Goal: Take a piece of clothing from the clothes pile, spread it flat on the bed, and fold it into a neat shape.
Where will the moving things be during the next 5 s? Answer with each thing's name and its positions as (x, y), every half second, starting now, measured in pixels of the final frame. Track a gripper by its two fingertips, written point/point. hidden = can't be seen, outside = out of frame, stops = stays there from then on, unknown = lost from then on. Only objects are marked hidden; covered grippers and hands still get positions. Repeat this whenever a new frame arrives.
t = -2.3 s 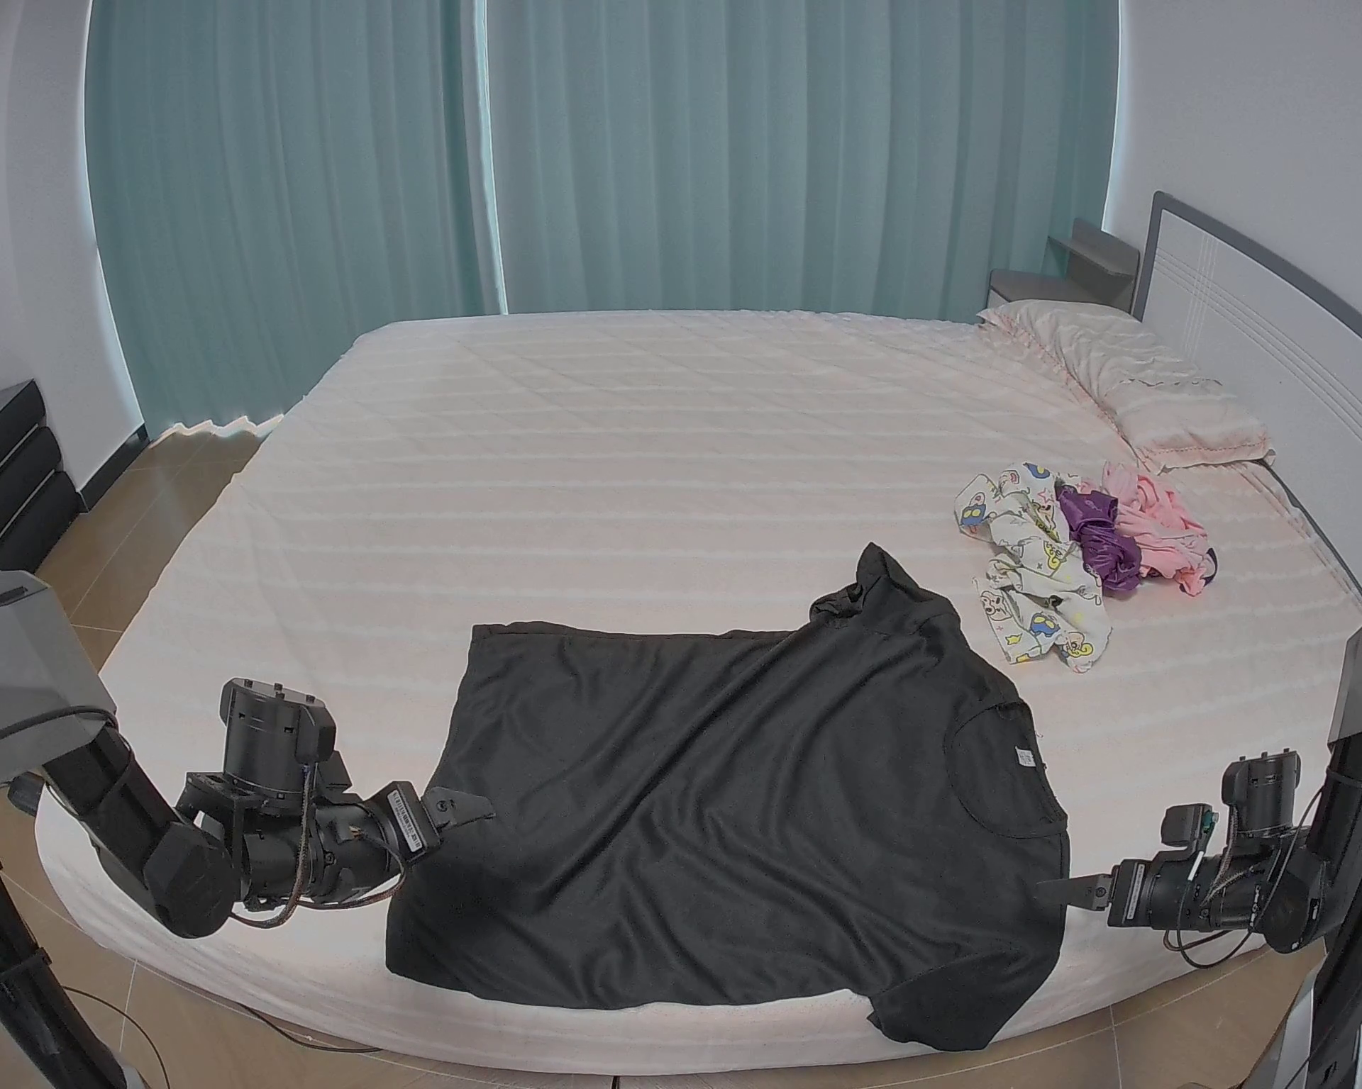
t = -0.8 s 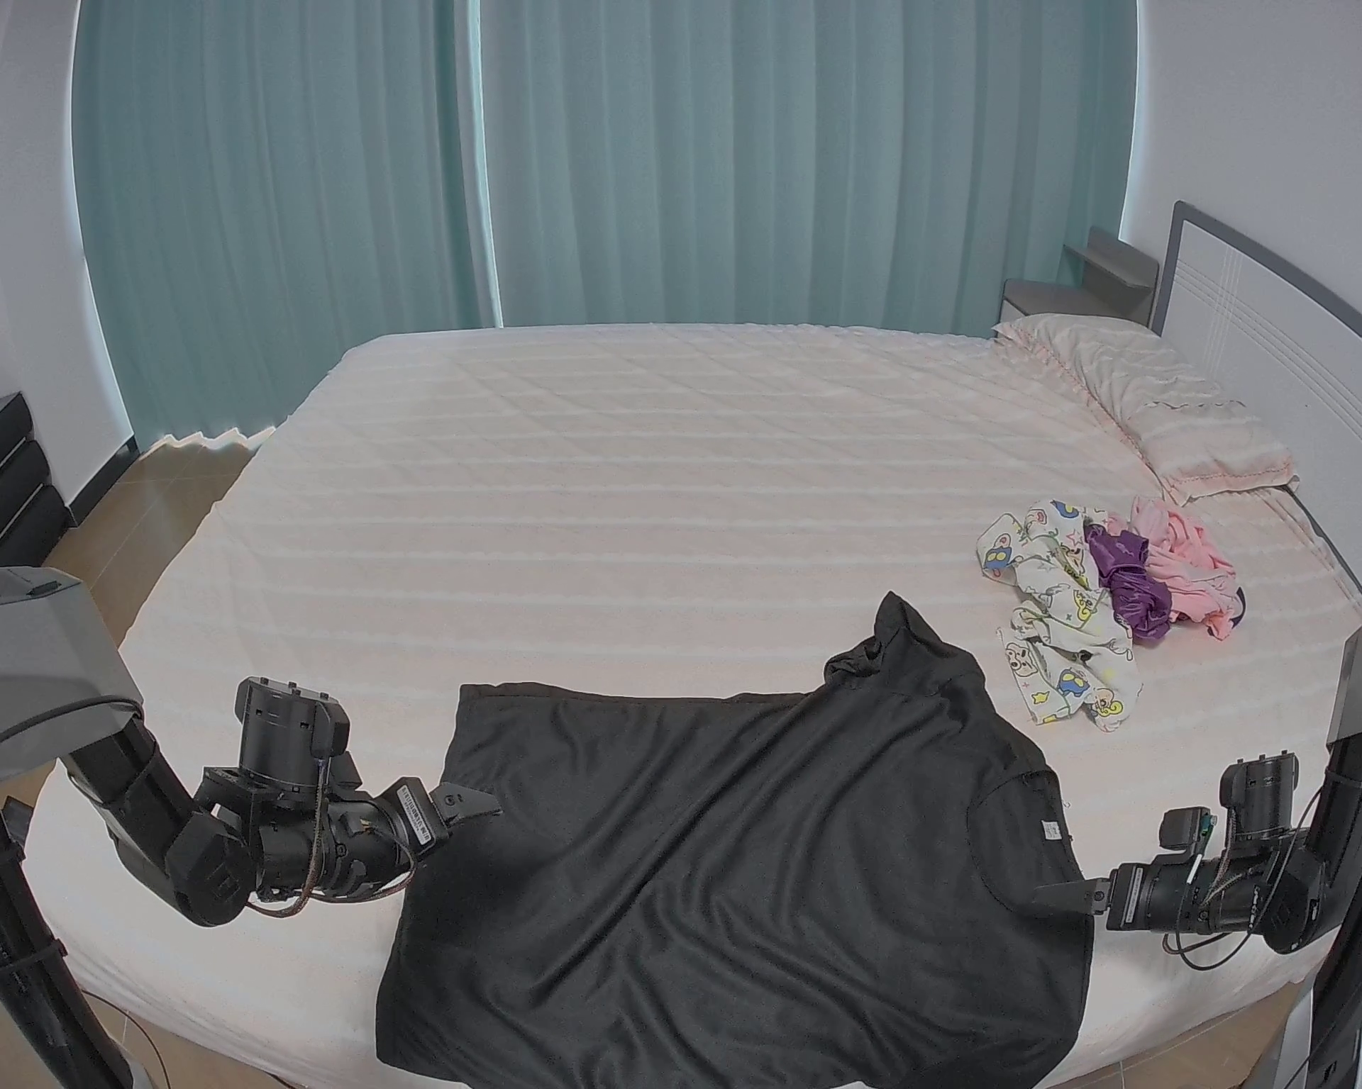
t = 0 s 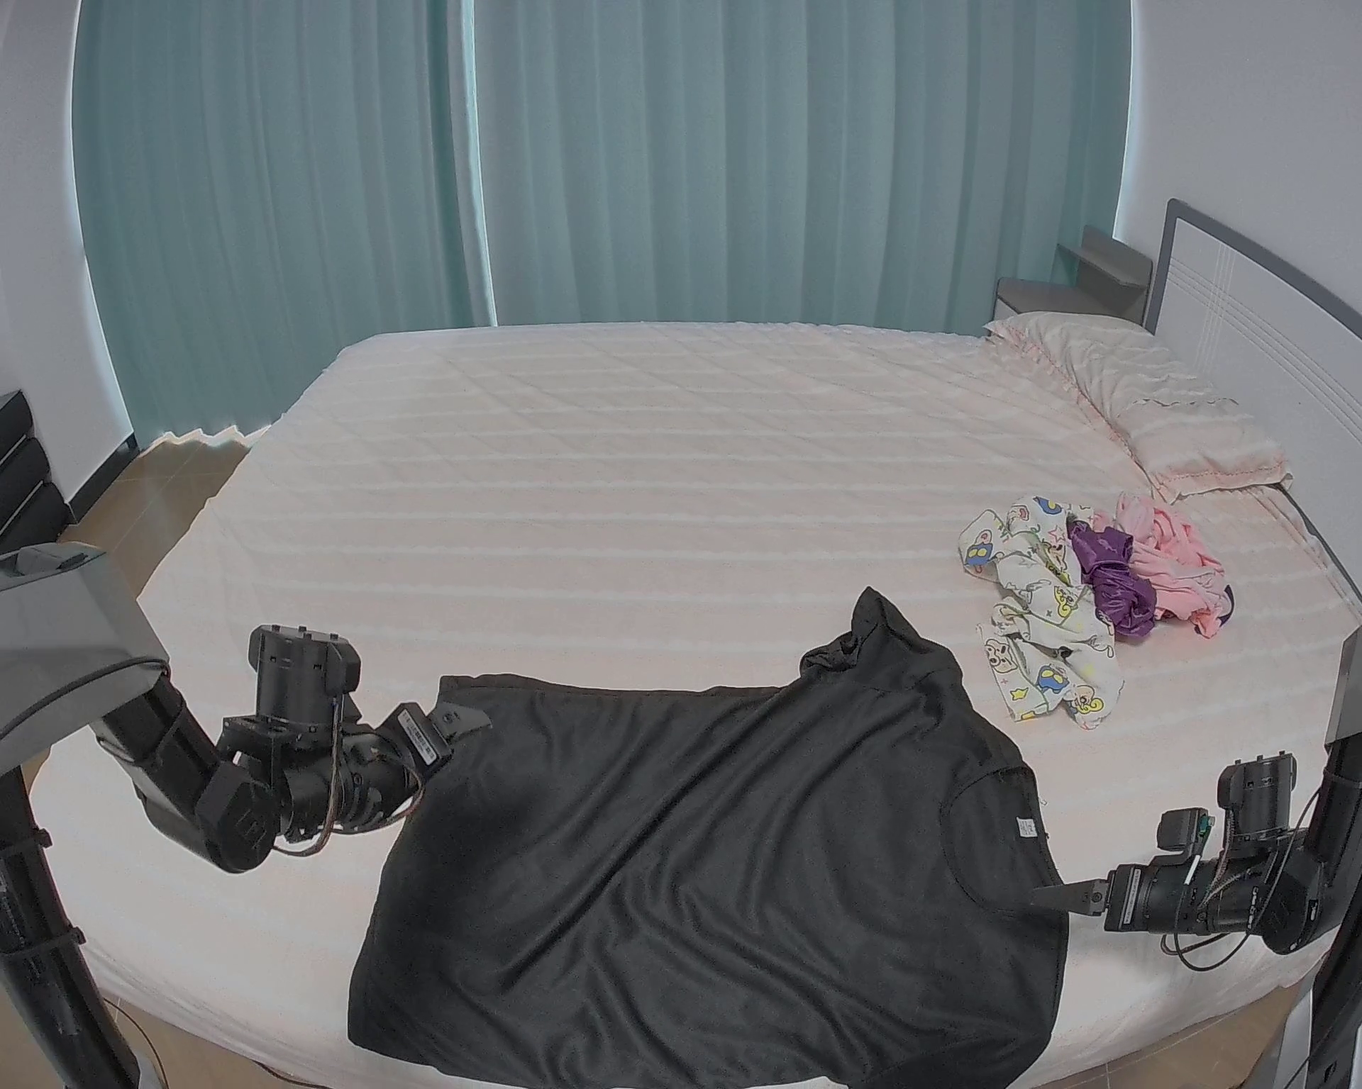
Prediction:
black t-shirt: (732, 878) (732, 878) (732, 878) (728, 876) (721, 872) (719, 873) (715, 867) (707, 854) stops
robot's left gripper: (417, 788)/(483, 725) (421, 676)/(490, 630) (429, 703)/(497, 666) (437, 681)/(442, 678) (407, 656)/(411, 653) (405, 664)/(409, 661) (404, 665)/(408, 663) (396, 636)/(400, 633) (395, 630)/(399, 627) (373, 662)/(433, 620) (353, 683)/(413, 636)
robot's right gripper: (1035, 893)/(1090, 897) (1036, 890)/(1091, 897) (1031, 891)/(1086, 896) (1022, 817)/(1077, 838) (958, 659)/(1023, 687) (888, 640)/(955, 668) (910, 642)/(918, 646) (962, 611)/(965, 614) (964, 568)/(968, 571) (928, 576)/(986, 614) (925, 657)/(984, 691)

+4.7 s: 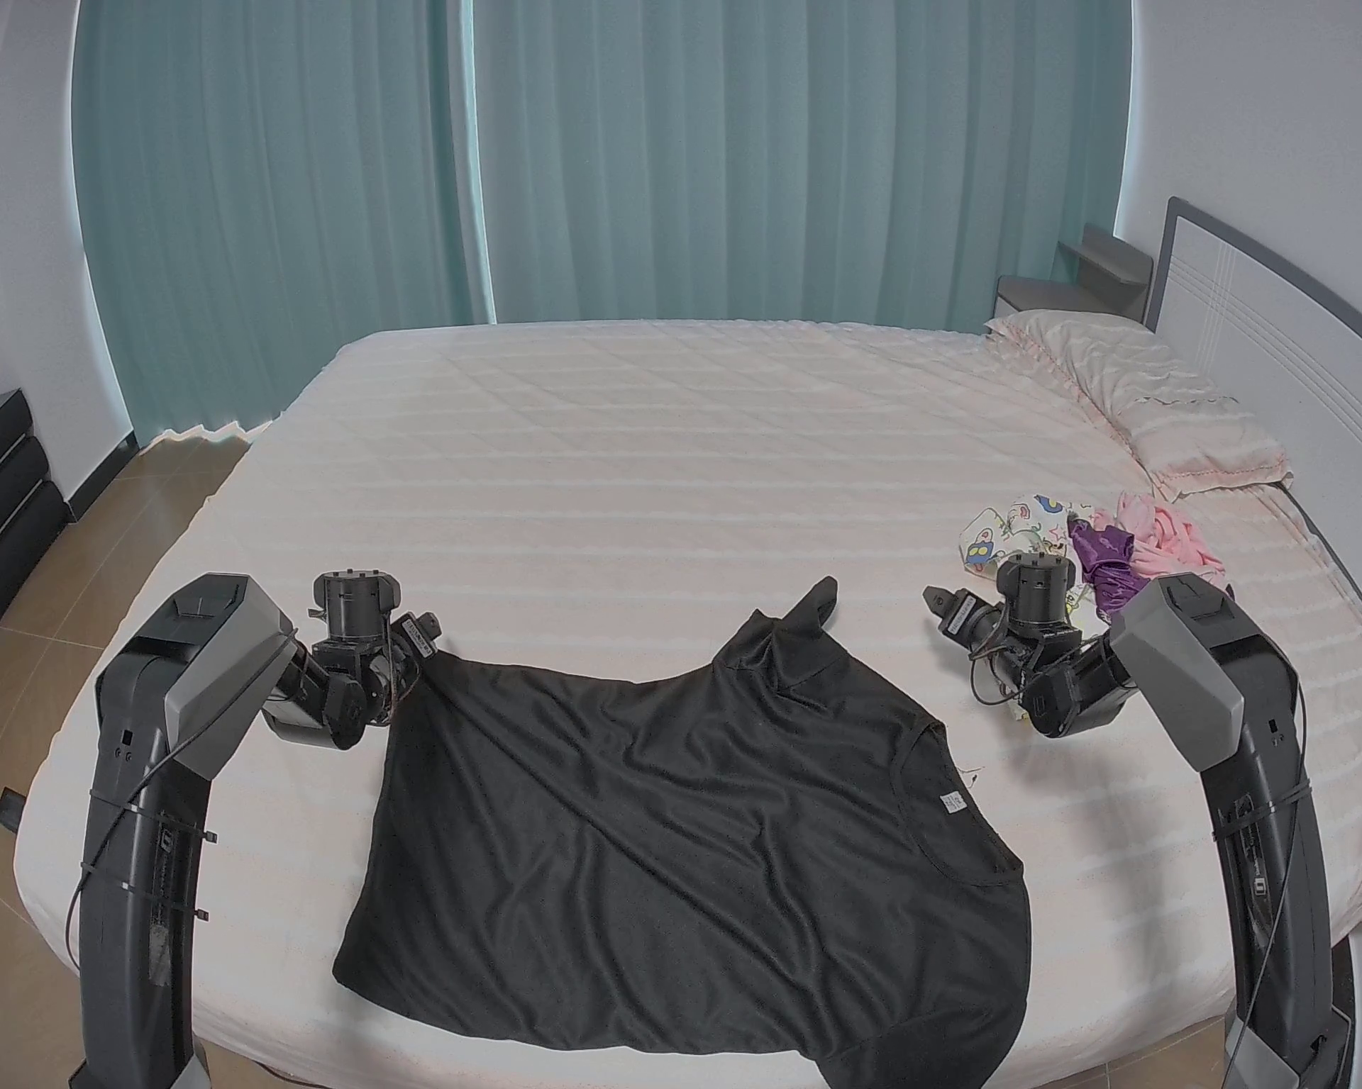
black t-shirt: (702, 855) (702, 855) (702, 855) (710, 850) (715, 849) (714, 840) (712, 809) (711, 763) (711, 744) stops
robot's left gripper: (369, 666)/(431, 622) (343, 707)/(398, 653) (333, 731)/(379, 667) (333, 741)/(379, 677) (334, 747)/(381, 684) (330, 749)/(378, 684) (333, 842)/(385, 779) (340, 884)/(398, 826) (375, 854)/(418, 816) (368, 877)/(372, 874) (371, 859)/(374, 856)
robot's right gripper: (931, 591)/(990, 628) (915, 670)/(975, 701) (904, 717)/(914, 721) (959, 680)/(964, 683) (968, 674)/(981, 681) (960, 673)/(1022, 708) (982, 730)/(1041, 778) (982, 761)/(1037, 815) (974, 766)/(1029, 818) (973, 809)/(1039, 843) (966, 828)/(1033, 855)

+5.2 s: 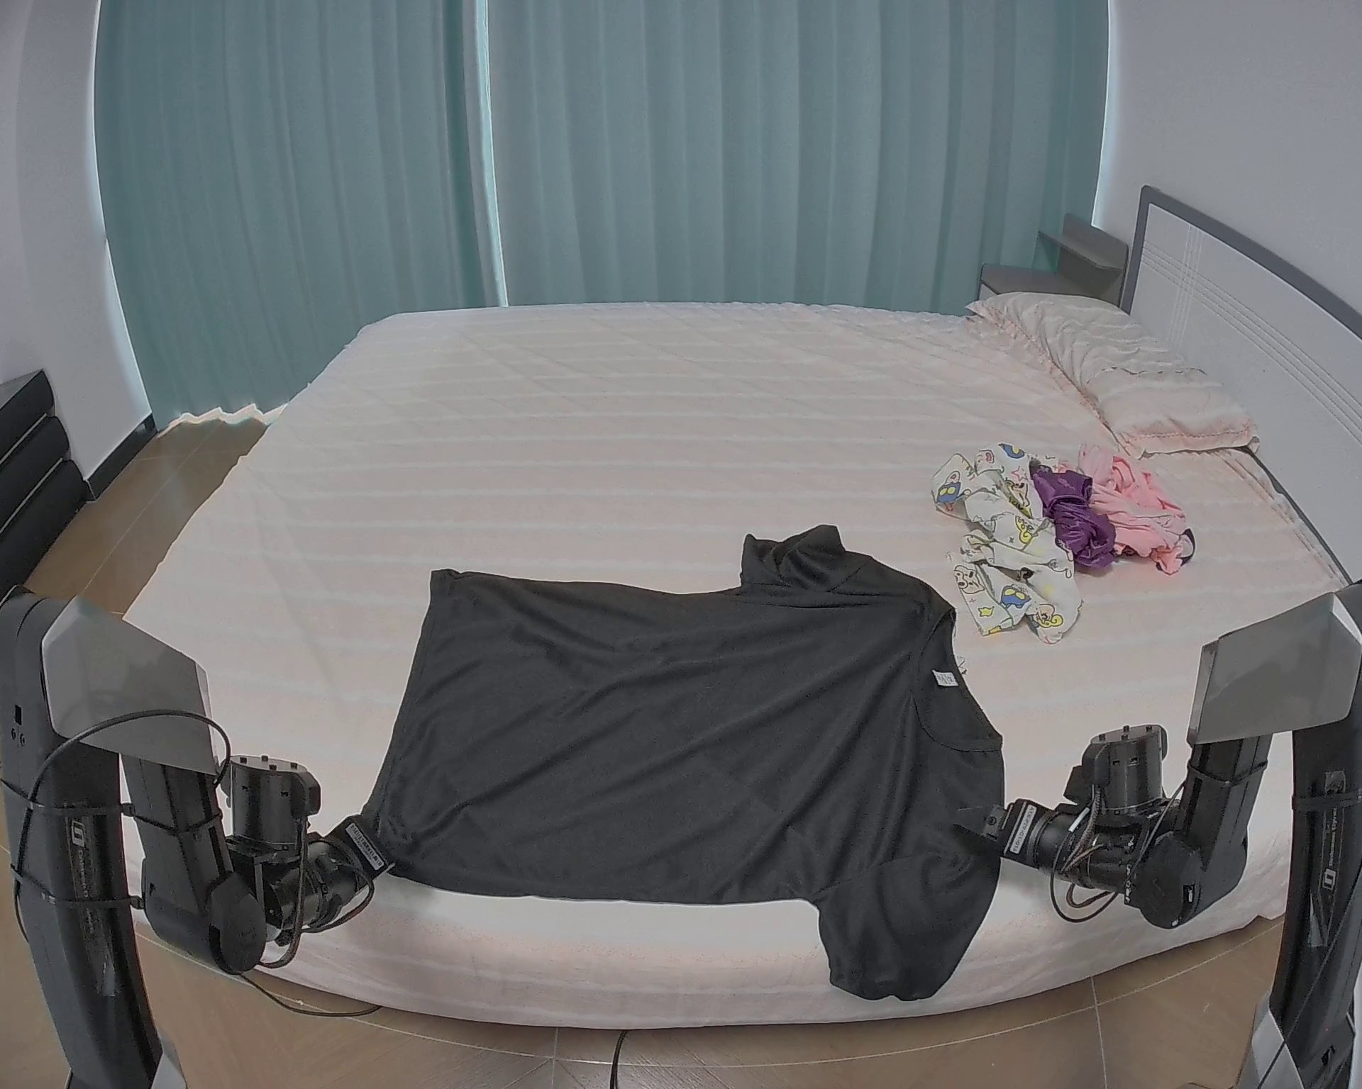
black t-shirt: (707, 744) (704, 740) (697, 721) (696, 717) (696, 717) (696, 717) (699, 722) (704, 736) (701, 752) (695, 762) (692, 769)
robot's left gripper: (374, 854)/(377, 851) (369, 847)/(373, 844) (371, 848)/(374, 845) (374, 850)/(377, 847) (374, 851)/(378, 848) (374, 851)/(378, 848) (375, 851)/(378, 848) (369, 847)/(372, 844) (349, 871)/(353, 869) (338, 895)/(343, 893) (337, 915)/(342, 914)
robot's right gripper: (961, 815)/(1027, 842) (981, 778)/(984, 780) (970, 722)/(982, 727) (980, 723)/(1036, 762) (921, 862)/(987, 897) (891, 898)/(963, 927) (930, 919)/(934, 920) (990, 951)/(995, 952) (1020, 986)/(1025, 986) (1013, 999)/(1018, 999) (1023, 991)/(1028, 991)

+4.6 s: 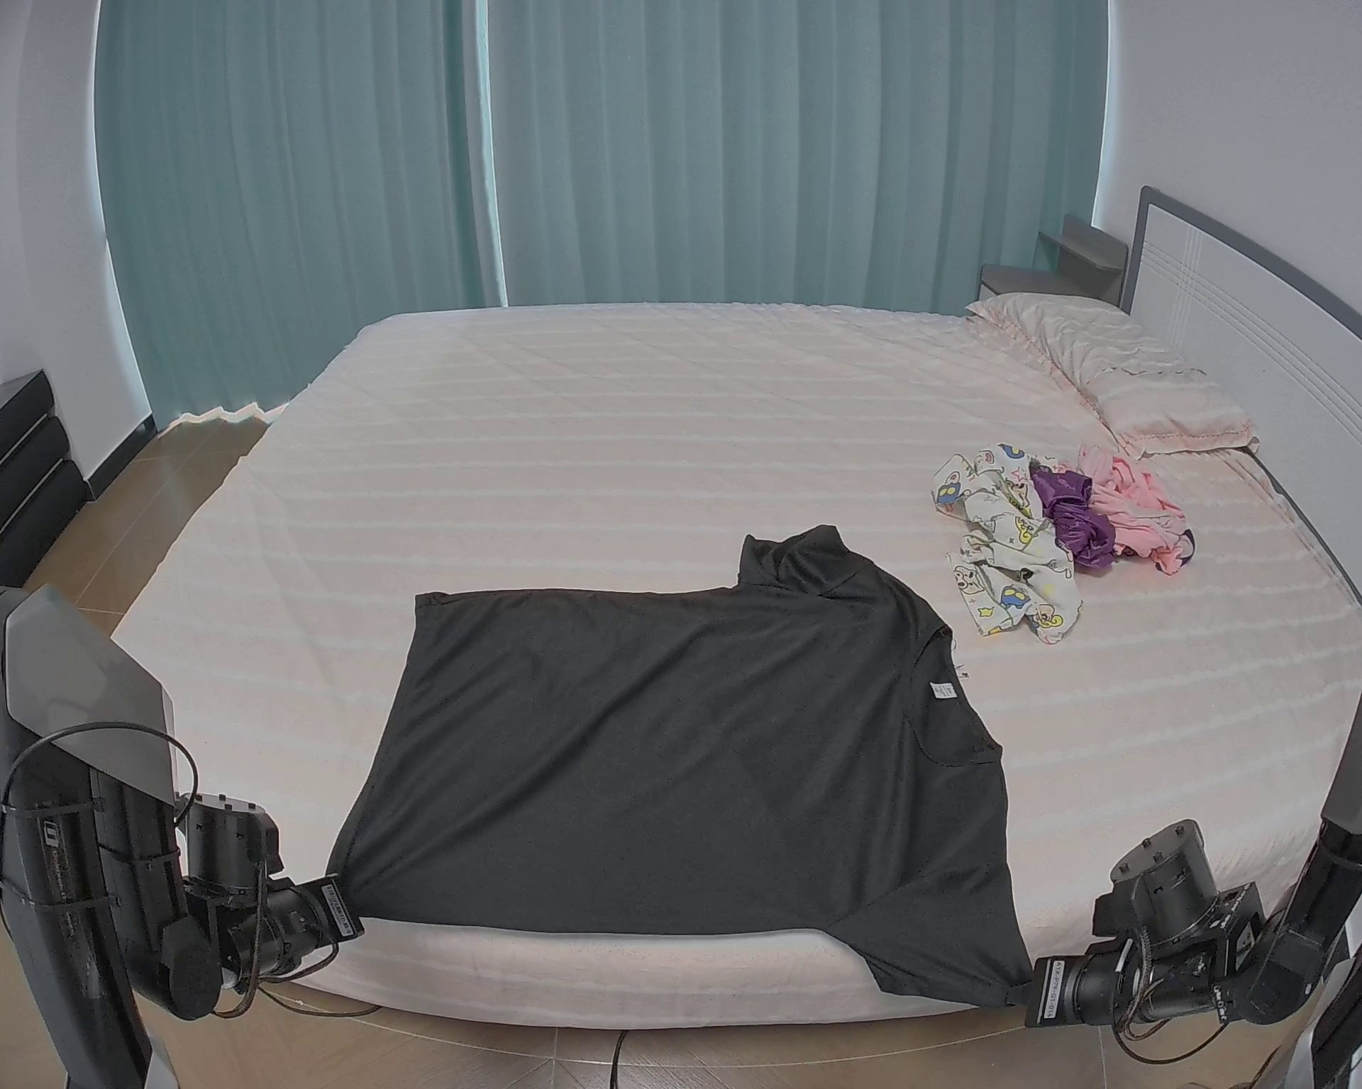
black t-shirt: (694, 764) (692, 770) (689, 778) (688, 776) (691, 759) (694, 742) (692, 730) stops
robot's left gripper: (337, 901)/(341, 900) (339, 921)/(344, 920) (338, 944)/(343, 943) (345, 958)/(350, 957) (343, 889)/(347, 888) (354, 795)/(358, 793) (349, 758)/(353, 755) (345, 753)/(349, 750) (355, 748)/(359, 745) (377, 742)/(380, 738) (385, 739)/(389, 736)
robot's right gripper: (1012, 993)/(1017, 993) (1026, 995)/(1031, 995) (1029, 996)/(1034, 995) (1033, 1001)/(1038, 1000) (1034, 884)/(1039, 884) (1017, 768)/(1022, 770) (1005, 711)/(1009, 712) (996, 691)/(1000, 693) (981, 678)/(986, 680) (958, 672)/(962, 674) (937, 654)/(941, 656)

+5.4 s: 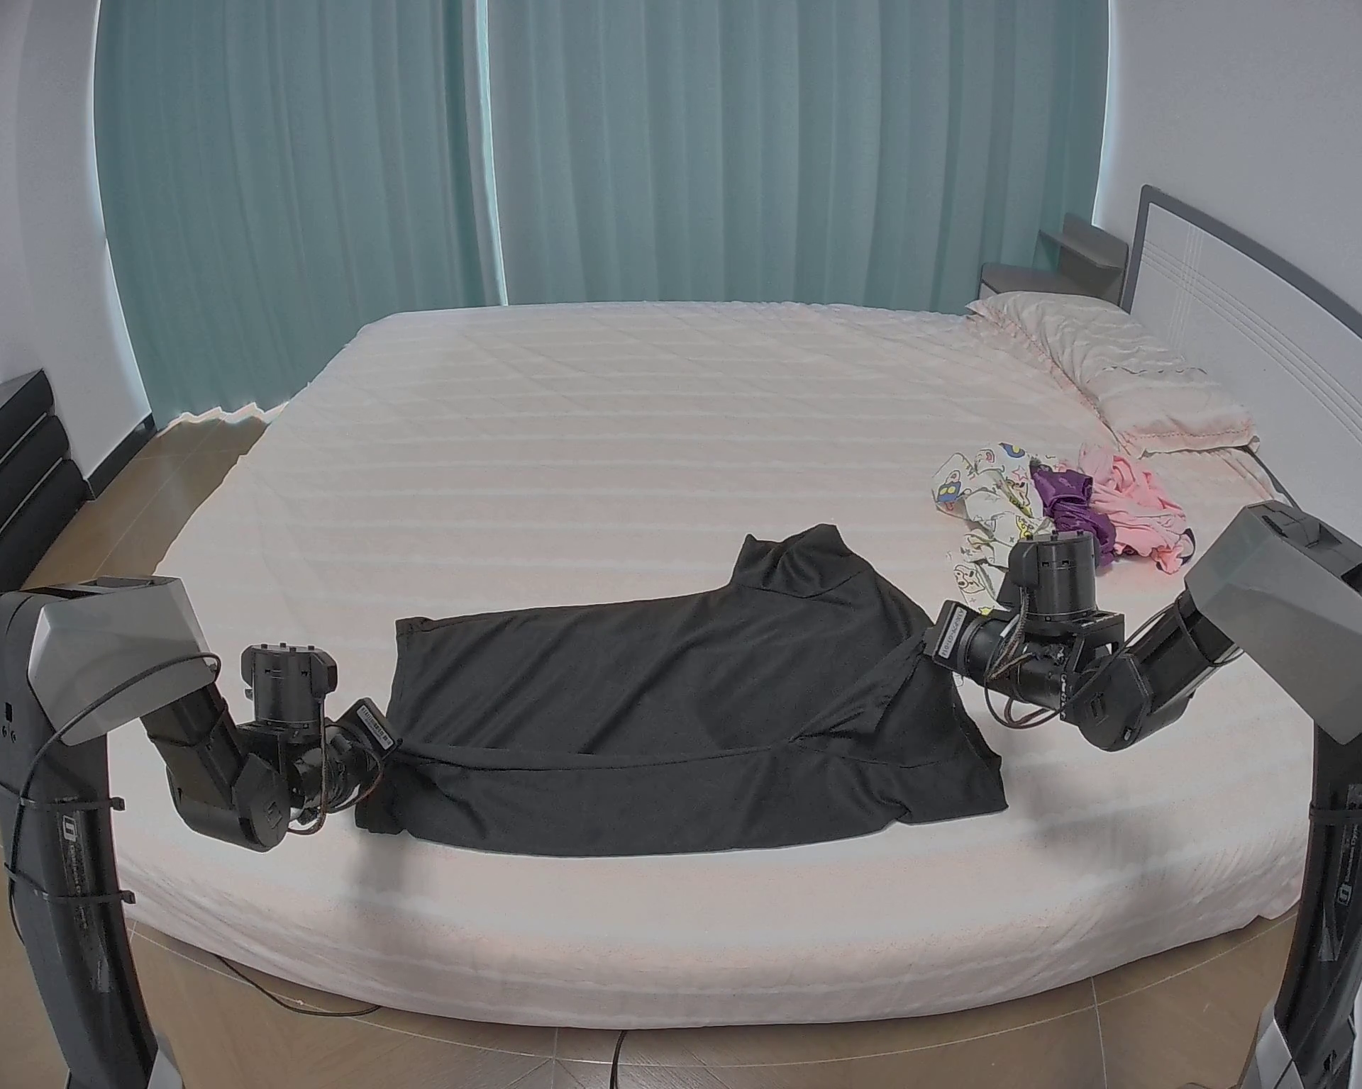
black t-shirt: (689, 719) (689, 717) (689, 715) (689, 715) (690, 734) (692, 785) stops
robot's left gripper: (377, 741)/(380, 738) (386, 727)/(389, 724) (362, 757)/(420, 703) (344, 774)/(391, 705) (341, 758)/(383, 685) stops
robot's right gripper: (930, 635)/(934, 637) (925, 625)/(929, 628) (892, 643)/(952, 676) (884, 631)/(940, 688) (880, 632)/(939, 690) (873, 662)/(935, 717) (845, 688)/(909, 739) (874, 732)/(884, 739) (894, 730)/(898, 733) (929, 741)/(933, 743) (942, 760)/(947, 763)

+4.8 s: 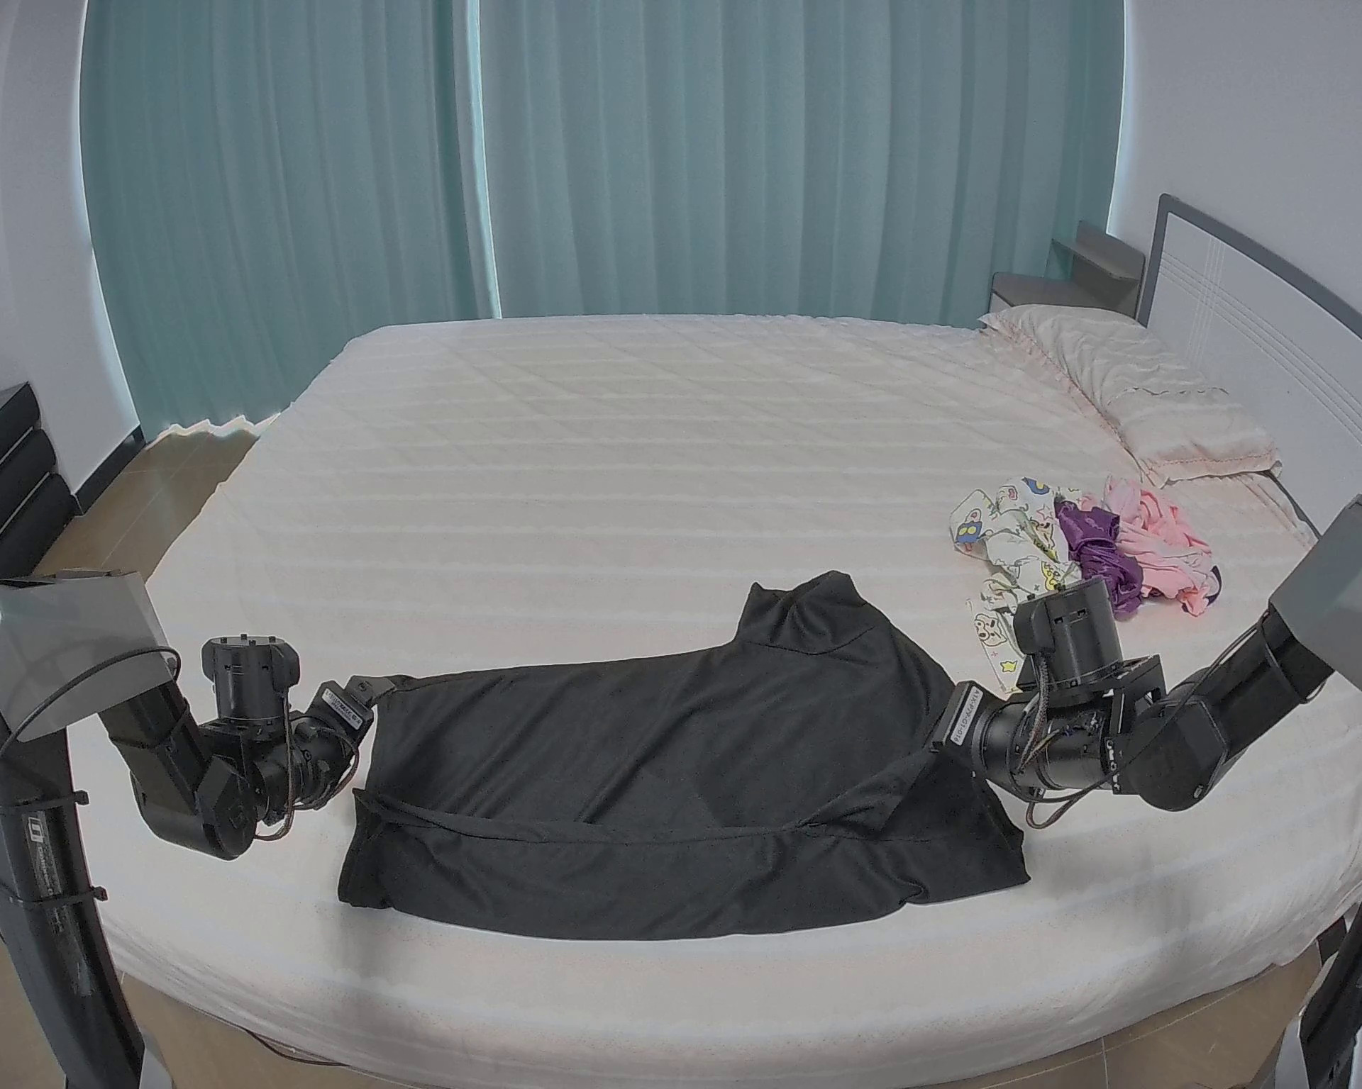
robot's left gripper: (344, 761)/(387, 689) (344, 762)/(387, 689) (345, 764)/(388, 691) (347, 770)/(391, 699) (350, 773)/(394, 701) (351, 773)/(395, 701) (352, 776)/(396, 705) (352, 784)/(397, 714) (351, 800)/(412, 752) (347, 799)/(421, 777) (370, 788)/(375, 786)
robot's right gripper: (937, 739)/(941, 742) (942, 808)/(958, 815) (919, 831)/(1004, 868) (904, 794)/(977, 824) (909, 780)/(966, 810) (952, 775)/(955, 778) (933, 740)/(984, 778) (932, 768)/(984, 830) (931, 777)/(985, 834) (931, 791)/(988, 841) (935, 788)/(997, 829)

